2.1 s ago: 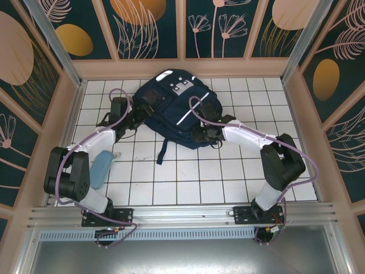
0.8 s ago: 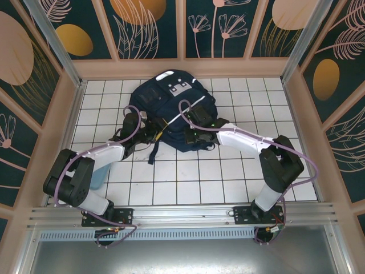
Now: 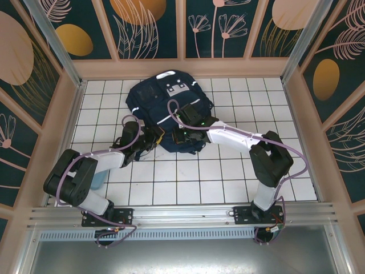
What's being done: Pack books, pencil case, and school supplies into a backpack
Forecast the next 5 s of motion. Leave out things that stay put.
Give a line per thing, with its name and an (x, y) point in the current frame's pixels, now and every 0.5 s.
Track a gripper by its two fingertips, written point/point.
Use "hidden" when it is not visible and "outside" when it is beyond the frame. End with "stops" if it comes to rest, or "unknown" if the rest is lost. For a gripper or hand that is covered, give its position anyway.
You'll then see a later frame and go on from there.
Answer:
left gripper: (160, 128)/(164, 133) (160, 129)/(164, 134) (155, 122)/(158, 128) (149, 115)/(153, 121) (149, 113)/(152, 118) (155, 116)/(159, 121) (162, 119)/(165, 124) (160, 122)/(163, 126) stops
right gripper: (173, 134)/(175, 140) (176, 135)/(177, 142) (173, 137)/(174, 144) (170, 139)/(171, 146) (169, 138)/(170, 145) (172, 134)/(173, 141) (175, 130)/(175, 136) (173, 131)/(174, 138) (171, 132)/(171, 138) (177, 130)/(178, 136) (188, 126)/(189, 132)

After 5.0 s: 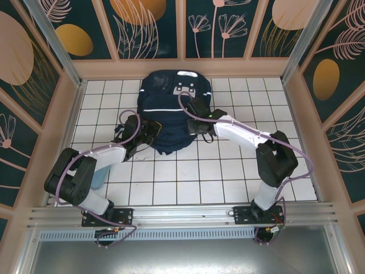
navy blue backpack: (173, 110) (171, 112) (165, 115) (172, 119) (177, 122) stops
left gripper: (158, 123)/(161, 127) (156, 125)/(159, 128) (153, 129)/(156, 132) (154, 131)/(157, 135) (154, 132)/(157, 136) (150, 128)/(154, 133) (149, 123)/(152, 129) (148, 118)/(151, 124) (149, 116)/(152, 122) (153, 117)/(155, 122) (154, 118)/(157, 123)
right gripper: (188, 126)/(189, 132) (193, 118)/(195, 125) (193, 114)/(194, 120) (198, 122)/(200, 129) (204, 126)/(206, 133) (207, 112)/(208, 120) (203, 114)/(203, 120) (198, 119)/(196, 124) (194, 120)/(193, 125) (194, 116)/(192, 121) (196, 124)/(194, 128)

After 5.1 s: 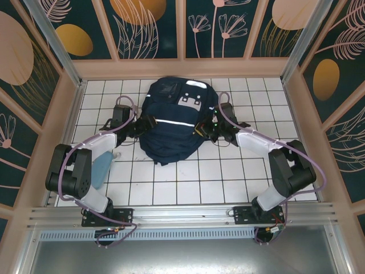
right gripper: (196, 126)/(194, 130) (190, 132)/(188, 137) (193, 115)/(191, 120) (192, 99)/(191, 104) (202, 115)/(203, 122) (200, 131)/(204, 138) (198, 133)/(203, 139) (198, 132)/(203, 138) (198, 131)/(202, 137) (197, 137)/(202, 143) (196, 139)/(200, 145)

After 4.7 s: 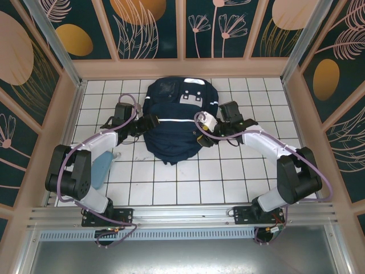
left gripper: (157, 117)/(159, 122) (157, 117)/(159, 122) (155, 118)/(156, 123) (149, 118)/(151, 123) (151, 119)/(153, 123) (154, 120)/(156, 125) (158, 122)/(160, 127) (163, 125)/(164, 130) (169, 128)/(169, 135) (171, 130)/(171, 137) (172, 132)/(171, 138)
right gripper: (197, 140)/(201, 146) (194, 139)/(198, 144) (190, 143)/(194, 147) (177, 144)/(181, 150) (180, 134)/(181, 140) (161, 127)/(161, 132) (167, 125)/(166, 131) (196, 118)/(193, 125) (201, 115)/(198, 121) stops

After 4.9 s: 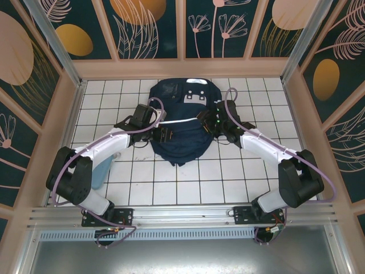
navy blue backpack: (184, 120) (184, 120) (184, 120) (184, 120) (185, 120) (185, 120) (185, 120) (185, 120) (186, 120) (189, 121) (191, 122)
left gripper: (172, 132)/(171, 138) (172, 131)/(171, 137) (172, 131)/(171, 136) (171, 130)/(171, 135) (172, 130)/(172, 135) (173, 130)/(173, 135) (172, 130)/(172, 135) (171, 129)/(171, 134) (168, 127)/(167, 133) (160, 122)/(161, 129) (147, 123)/(149, 130)
right gripper: (200, 114)/(197, 118) (195, 116)/(192, 120) (190, 118)/(187, 122) (187, 118)/(184, 122) (188, 116)/(185, 120) (189, 116)/(186, 119) (189, 115)/(186, 119) (189, 115)/(186, 119) (191, 115)/(188, 119) (197, 116)/(195, 119) (202, 116)/(199, 119)

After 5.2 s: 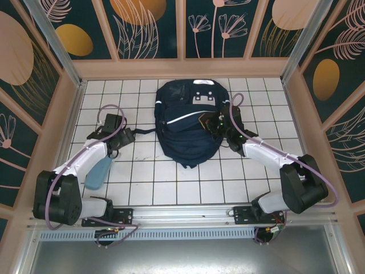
light blue pencil case: (100, 170) (105, 169) (111, 169) (112, 169) (112, 169) (135, 158) (135, 157) (136, 158) (144, 164) (150, 169) (152, 170)
left gripper: (132, 131)/(135, 139) (137, 129)/(140, 137) (142, 127)/(145, 135) (131, 134)/(135, 143) (129, 149)/(134, 158) (154, 143)/(158, 151) (144, 129)/(146, 139) (139, 139)/(143, 148) (148, 146)/(152, 155) (158, 158)/(159, 167) (162, 164)/(163, 174)

